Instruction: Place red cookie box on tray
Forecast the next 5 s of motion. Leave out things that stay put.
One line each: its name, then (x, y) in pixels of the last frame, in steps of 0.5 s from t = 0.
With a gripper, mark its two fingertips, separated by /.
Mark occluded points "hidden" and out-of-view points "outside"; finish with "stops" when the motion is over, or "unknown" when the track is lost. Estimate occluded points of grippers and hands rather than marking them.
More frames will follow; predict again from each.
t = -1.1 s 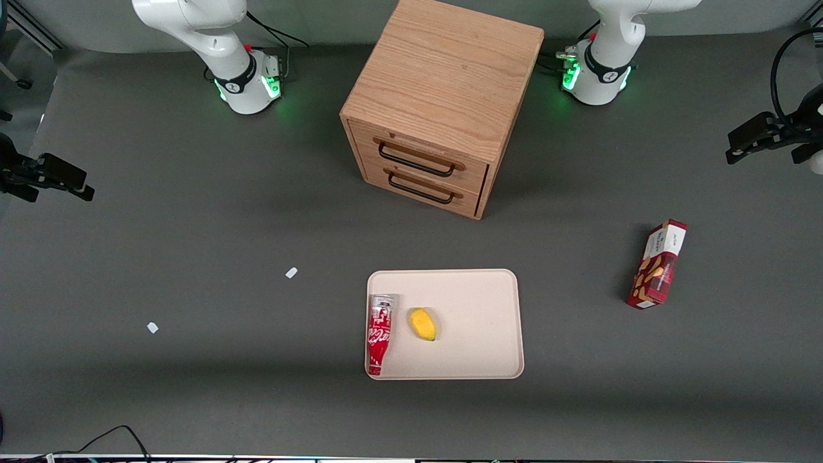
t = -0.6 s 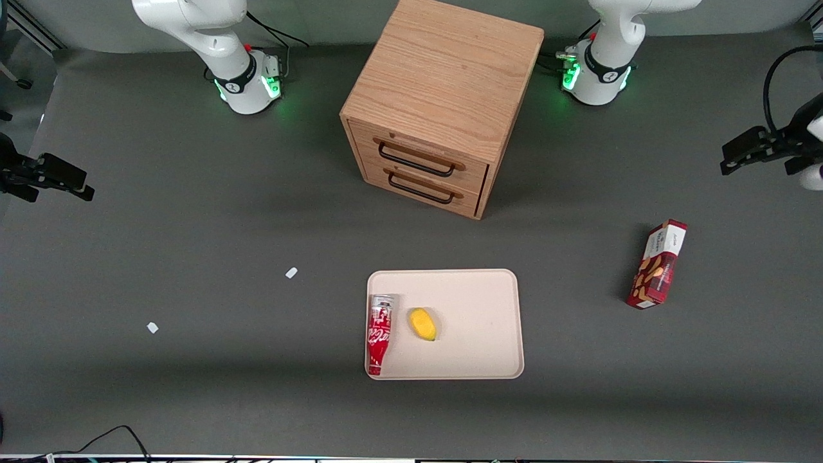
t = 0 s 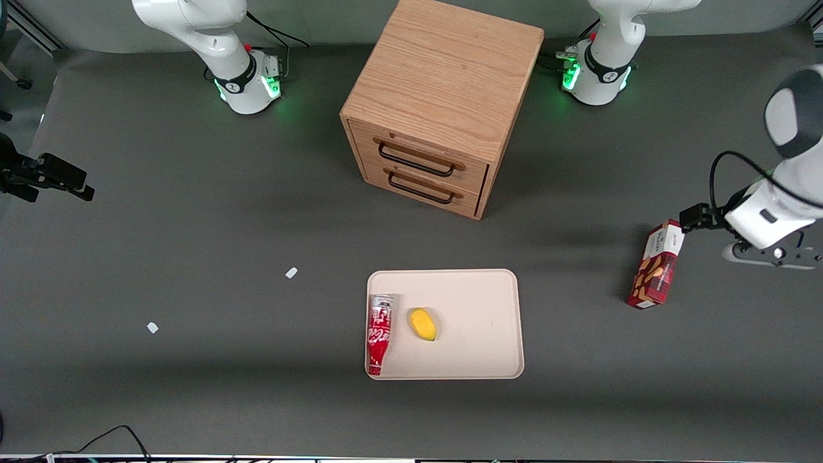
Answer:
red cookie box: (657, 264) (657, 264) (657, 264) (656, 265) (633, 271) (596, 280) (558, 289) (520, 300) (508, 308) stops
gripper: (684, 231)/(733, 235) (657, 255)/(698, 263) (637, 259)/(673, 269) (649, 265)/(657, 267) (661, 265)/(667, 267) (663, 256)/(670, 257) (568, 284)/(575, 284) (509, 304)/(515, 304) (503, 310)/(508, 310) (503, 314)/(512, 314) (491, 318)/(526, 319)

